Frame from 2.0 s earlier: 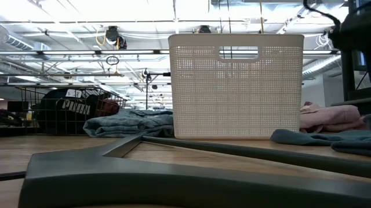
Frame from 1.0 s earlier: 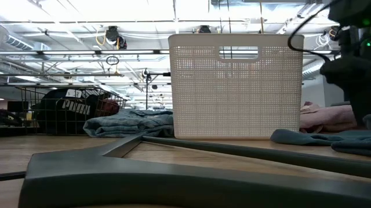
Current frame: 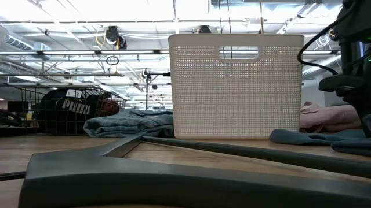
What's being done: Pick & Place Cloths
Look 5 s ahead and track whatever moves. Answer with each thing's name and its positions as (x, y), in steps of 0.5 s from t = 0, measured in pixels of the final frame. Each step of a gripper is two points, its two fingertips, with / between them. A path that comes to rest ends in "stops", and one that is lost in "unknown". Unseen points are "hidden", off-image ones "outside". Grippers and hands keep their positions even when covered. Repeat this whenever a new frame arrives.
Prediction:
grey-blue sock: (323, 138) (323, 138) (317, 132) (296, 101) (258, 40) (237, 17) (195, 9) hidden hidden hidden (134, 2)
robot's right gripper: (366, 141)/outside outside (354, 125)/(355, 125) (306, 69)/(306, 69) outside outside outside outside outside outside outside

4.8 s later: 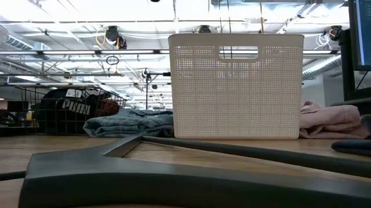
grey-blue sock: (155, 1) (102, 4) hidden hidden hidden hidden hidden hidden hidden hidden hidden
robot's right gripper: outside outside outside outside outside outside outside outside outside outside (328, 0)/(328, 0)

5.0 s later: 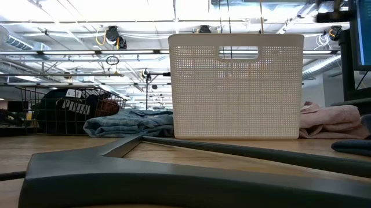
dark navy sock: (356, 146) (356, 146) (356, 146) (356, 146) (356, 146) (355, 146) (355, 147) (353, 144) (319, 110) (255, 24) hidden
robot's right gripper: (328, 0)/(328, 0) outside outside outside outside outside outside outside (340, 79)/(341, 80) outside outside

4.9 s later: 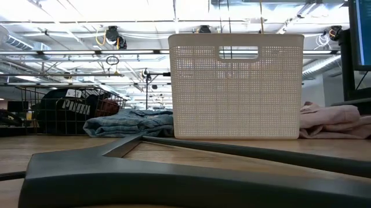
dark navy sock: hidden hidden (168, 8) (172, 8) (175, 7) (176, 6) (177, 5) hidden hidden hidden hidden

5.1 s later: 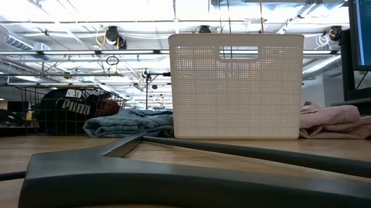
robot's left gripper: outside outside outside outside outside (67, 1)/outside (122, 37)/(124, 37) (128, 68)/(131, 71) (130, 95)/(131, 99) (131, 106)/(130, 111) (130, 129)/(128, 139)

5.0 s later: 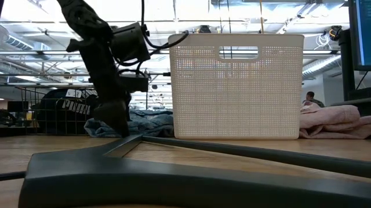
blue denim garment: (132, 124) (133, 124) (126, 124) (113, 113) (100, 102) (101, 84) (106, 65) (126, 43) (147, 22) (169, 10) (199, 38)
robot's left gripper: (130, 129)/(128, 139) (126, 141)/(126, 145) (119, 140)/(119, 140) (103, 114)/(103, 114) (86, 91)/(86, 91) (96, 42)/(96, 42) outside outside outside outside outside

